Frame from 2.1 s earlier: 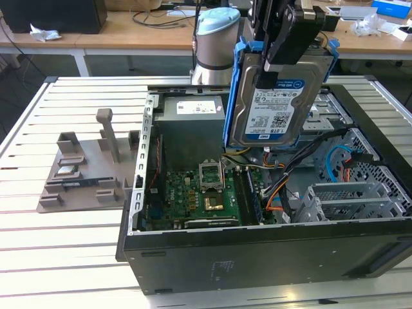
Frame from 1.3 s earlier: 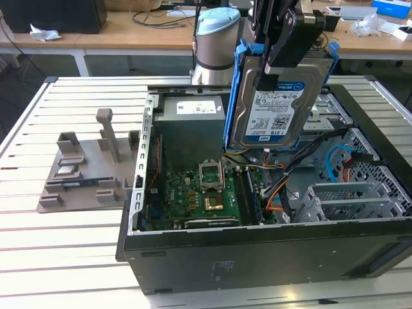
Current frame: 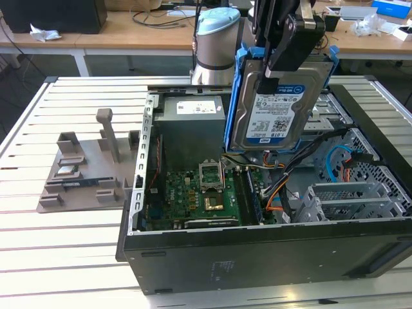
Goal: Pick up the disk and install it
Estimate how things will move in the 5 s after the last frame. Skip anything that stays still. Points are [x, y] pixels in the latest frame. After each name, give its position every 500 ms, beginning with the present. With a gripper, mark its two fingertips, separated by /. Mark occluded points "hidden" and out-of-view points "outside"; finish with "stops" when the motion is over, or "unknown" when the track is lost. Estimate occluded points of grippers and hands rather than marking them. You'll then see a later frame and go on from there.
hard disk in blue caddy: [278, 98] [279, 100] [280, 104] [281, 107] [283, 109] [284, 111] [285, 113] [292, 119] [301, 120] [316, 119] [332, 119]
gripper: [266, 81]/[272, 94] [267, 83]/[272, 96] [268, 87]/[274, 101] [269, 89]/[275, 103] [270, 91]/[276, 105] [271, 92]/[277, 106] [272, 94]/[278, 108] [276, 100]/[283, 115] [287, 101]/[295, 116] [301, 101]/[309, 116] [315, 100]/[324, 115]

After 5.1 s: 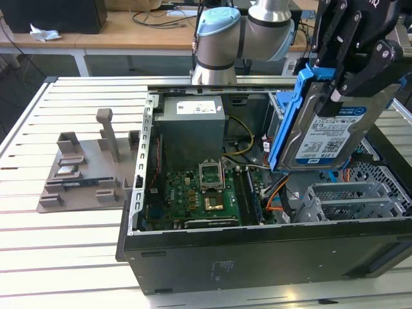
hard disk in blue caddy: [335, 118] [345, 118] [354, 118] [363, 118] [373, 118] [379, 118] [382, 119] [386, 119] [389, 120] [392, 121] [394, 124]
gripper: [318, 100]/[327, 115] [329, 100]/[338, 115] [336, 100]/[346, 115] [348, 100]/[359, 115] [358, 100]/[369, 114] [366, 100]/[377, 114] [371, 100]/[382, 114] [374, 100]/[386, 115] [376, 102]/[388, 116] [378, 103]/[390, 118] [381, 106]/[393, 121]

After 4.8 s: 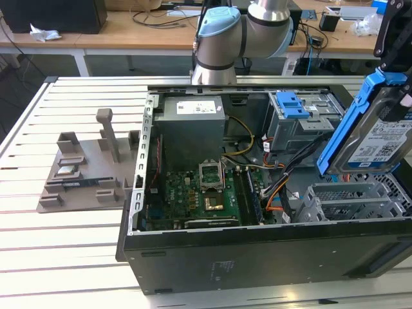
hard disk in blue caddy: [393, 122] [396, 128] [397, 131] [397, 131] [397, 131] [396, 130] [393, 128] [390, 126] [388, 127] [387, 131] [387, 136]
gripper: [379, 103]/[391, 118] [384, 110]/[397, 126] [385, 113]/[398, 129] [385, 113]/[398, 129] [385, 113]/[398, 129] [384, 112]/[397, 128] [381, 111]/[394, 126] [378, 108]/[391, 123] [376, 107]/[388, 122] [373, 111]/[384, 125] [370, 113]/[382, 128]

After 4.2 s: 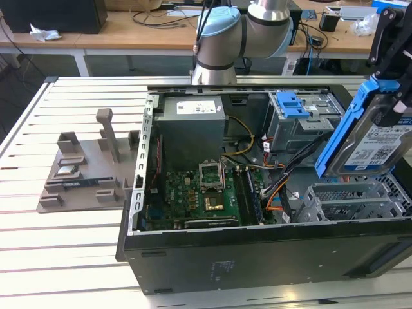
hard disk in blue caddy: [387, 127] [387, 133] [387, 138] [387, 143] [385, 147] [382, 151] [380, 155] [378, 158] [377, 160] [375, 161] [374, 163]
gripper: [375, 109]/[387, 124] [372, 112]/[383, 126] [372, 115]/[383, 130] [375, 123]/[388, 138] [374, 128]/[386, 143] [372, 132]/[384, 147] [369, 136]/[380, 152] [367, 139]/[378, 154] [366, 140]/[377, 156] stops

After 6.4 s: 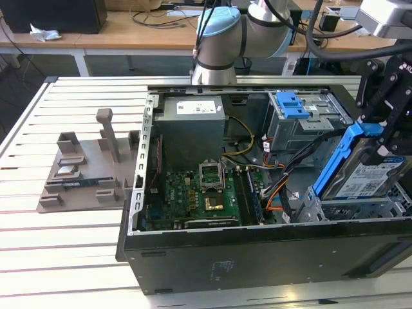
hard disk in blue caddy: [371, 166] [370, 168] [367, 171] [359, 182] [351, 193] [343, 204] [335, 215] stops
gripper: [362, 146]/[372, 161] [361, 147]/[371, 163] [360, 150]/[370, 165] [359, 148]/[371, 166] [359, 149]/[370, 166] [364, 157]/[364, 158] [364, 157]/[364, 158] [364, 157]/[364, 158] [365, 157]/[365, 158] [371, 157]/[371, 157] [377, 157]/[378, 157]

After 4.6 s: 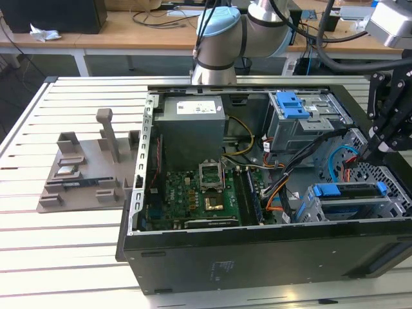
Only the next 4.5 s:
gripper: [372, 157]/[372, 157] [378, 156]/[379, 157] [380, 156]/[380, 157] [380, 156]/[380, 157] [380, 156]/[380, 157] [375, 148]/[388, 165] [375, 147]/[388, 165] [376, 147]/[389, 164] stops

